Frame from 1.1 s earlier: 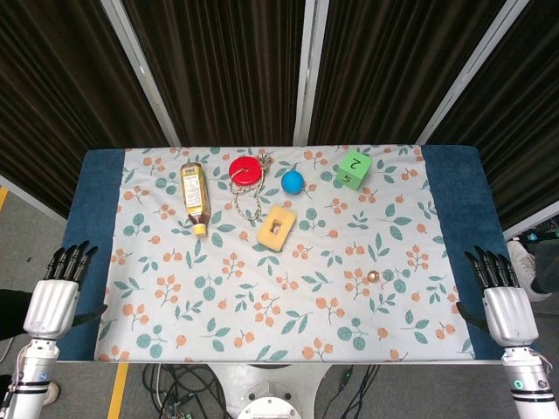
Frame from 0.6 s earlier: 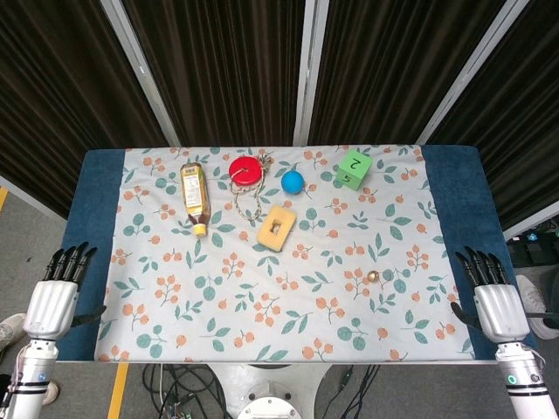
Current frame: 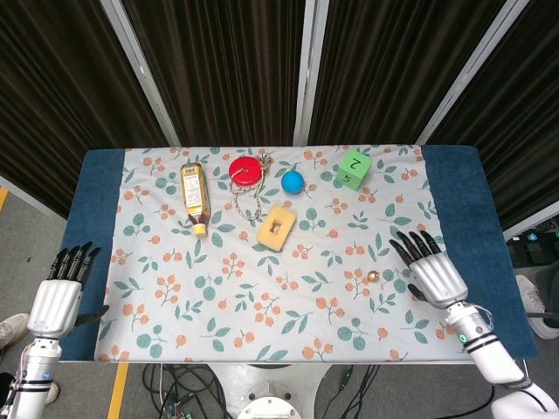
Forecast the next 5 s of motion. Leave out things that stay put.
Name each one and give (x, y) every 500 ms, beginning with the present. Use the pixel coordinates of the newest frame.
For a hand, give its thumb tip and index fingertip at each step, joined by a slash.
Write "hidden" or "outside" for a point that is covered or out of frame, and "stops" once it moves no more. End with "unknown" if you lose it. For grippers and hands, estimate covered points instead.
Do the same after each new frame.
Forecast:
small golden bell: (373, 277) (373, 277) (373, 277) (373, 277) (373, 277) (373, 277) (373, 277) (372, 275) (386, 250) (378, 256) (391, 258)
right hand: (409, 285)/(390, 241) (383, 284)/(364, 251) (383, 283)/(368, 258) (378, 280)/(369, 264) (376, 277)/(371, 268) (376, 276)/(372, 268) (376, 276)/(371, 268) (376, 274)/(371, 266) (388, 251)/(384, 244) (387, 256)/(384, 250) (397, 258)/(395, 252)

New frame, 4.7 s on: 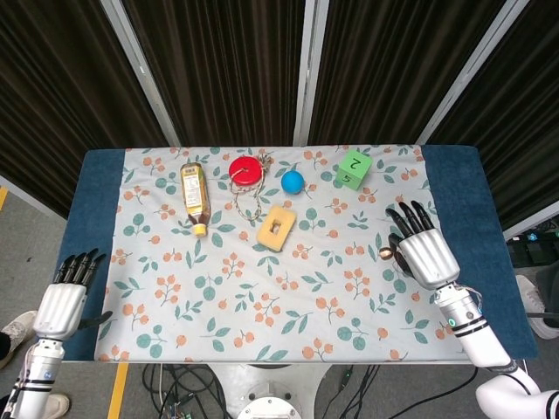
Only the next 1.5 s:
small golden bell: (385, 253) (396, 262) (386, 275) (384, 278)
right hand: (395, 253)/(392, 247) (399, 262)/(397, 256) (390, 273)/(386, 267) (388, 276)/(385, 270)

